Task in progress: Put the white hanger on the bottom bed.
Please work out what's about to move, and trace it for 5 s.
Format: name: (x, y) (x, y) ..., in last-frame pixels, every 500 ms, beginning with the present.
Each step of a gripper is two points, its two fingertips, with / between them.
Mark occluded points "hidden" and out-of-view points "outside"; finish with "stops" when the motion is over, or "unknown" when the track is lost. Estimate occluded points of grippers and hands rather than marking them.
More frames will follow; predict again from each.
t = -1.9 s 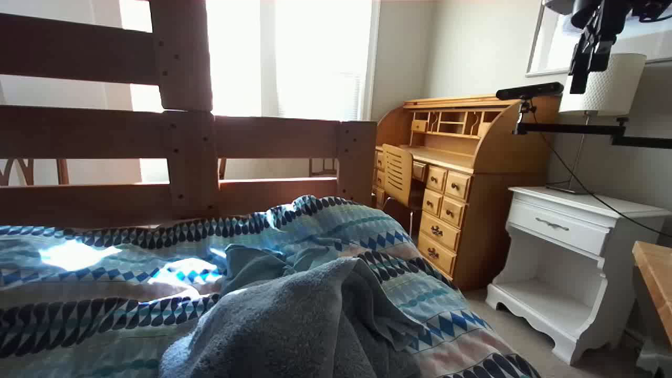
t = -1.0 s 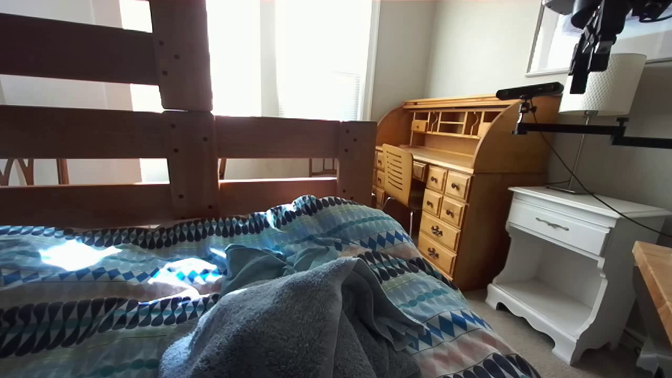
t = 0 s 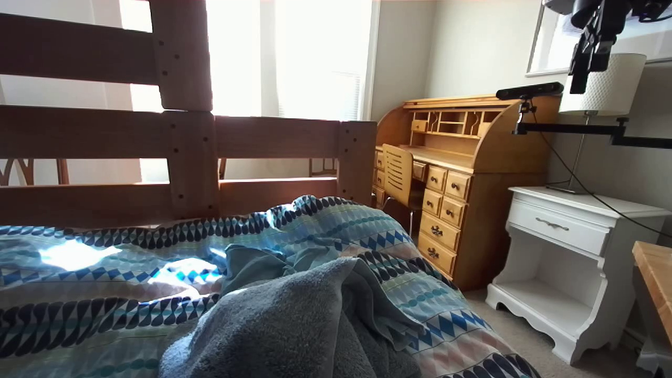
gripper: (578, 94)/(595, 74) (578, 94)/(596, 74) (578, 94)/(596, 74) (578, 94)/(596, 74) (578, 94)/(596, 74) (578, 94)/(596, 75) (578, 94)/(596, 75) (578, 94)/(596, 75) (574, 90)/(594, 68) outside outside

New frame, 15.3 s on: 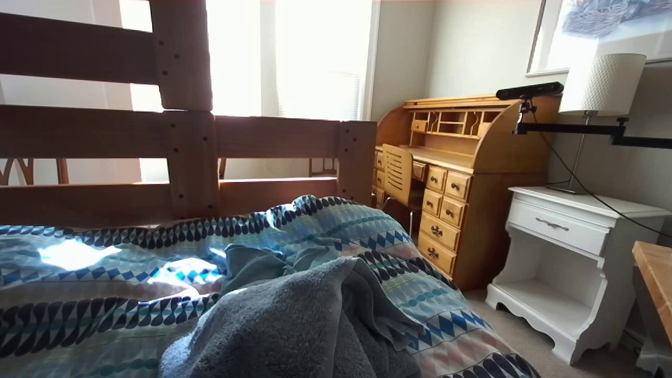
white plastic hanger: hidden hidden (200, 3) (227, 26) (254, 48) (279, 74) (278, 131) (286, 178) (294, 213) (300, 241) (298, 250)
gripper: outside outside outside outside outside (370, 54)/(369, 49) (376, 113)/(375, 109) (375, 158)/(374, 153) (380, 197)/(378, 193) (379, 218)/(378, 214) (381, 231)/(379, 227)

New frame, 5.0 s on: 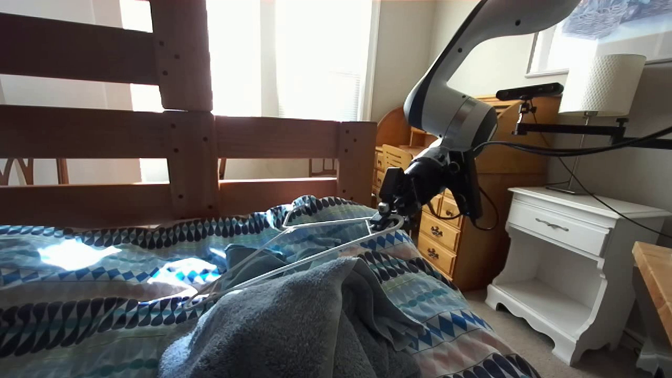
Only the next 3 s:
white plastic hanger: (298, 250) (297, 262) (283, 269) (275, 273) stops
gripper: (381, 231)/(379, 227) (380, 236)/(373, 211) (394, 221)/(381, 188) (390, 179)/(380, 150) (399, 129)/(395, 108) (404, 105)/(404, 90) (405, 106)/(404, 91)

